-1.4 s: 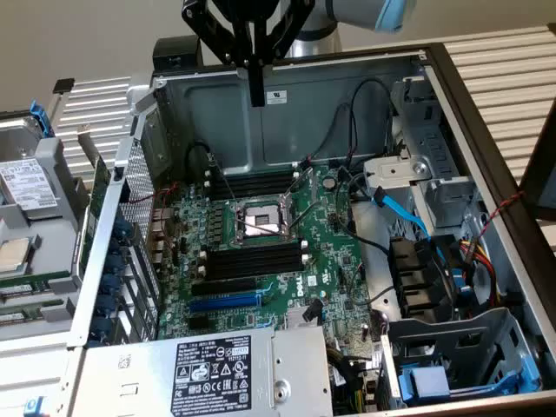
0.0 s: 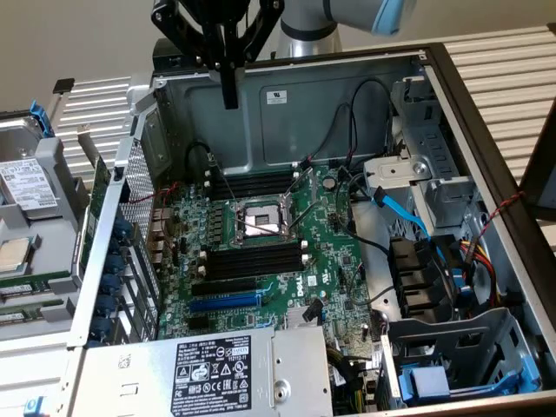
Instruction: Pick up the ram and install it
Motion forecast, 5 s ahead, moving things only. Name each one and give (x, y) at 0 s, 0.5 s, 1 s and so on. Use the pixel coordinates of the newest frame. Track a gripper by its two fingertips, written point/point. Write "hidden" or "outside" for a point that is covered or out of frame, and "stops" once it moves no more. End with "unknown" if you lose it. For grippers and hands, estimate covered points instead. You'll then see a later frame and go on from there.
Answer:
black robot gripper: (231, 107)/(231, 109) (212, 107)/(212, 109) (193, 107)/(193, 109) (175, 108)/(174, 110) (159, 110)/(159, 112) (140, 113)/(139, 115) (119, 116)/(118, 118) (99, 120)/(98, 122) (79, 124)/(77, 127) (59, 130)/(58, 132) (40, 137)/(38, 139)

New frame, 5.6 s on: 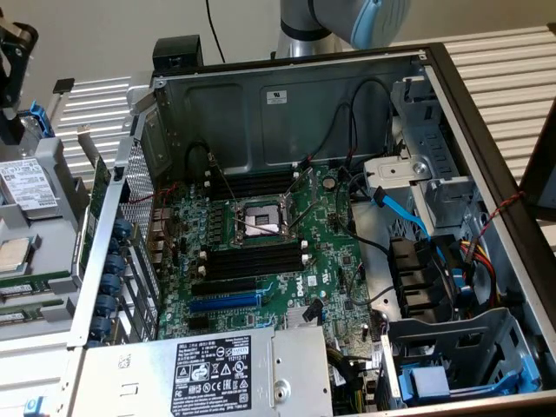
black robot gripper: (15, 142)/(13, 145) (4, 144)/(2, 147) outside outside outside outside outside outside outside outside outside

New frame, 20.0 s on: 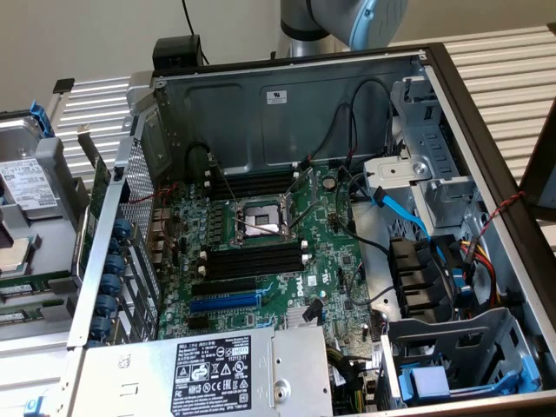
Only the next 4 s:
black robot gripper: (6, 247)/(0, 275) (10, 253)/(2, 281) (13, 259)/(4, 289) (16, 266)/(6, 296) (18, 271)/(9, 301) (21, 277)/(12, 306) (26, 284)/(17, 313) (29, 290)/(21, 318) (30, 292)/(22, 321)

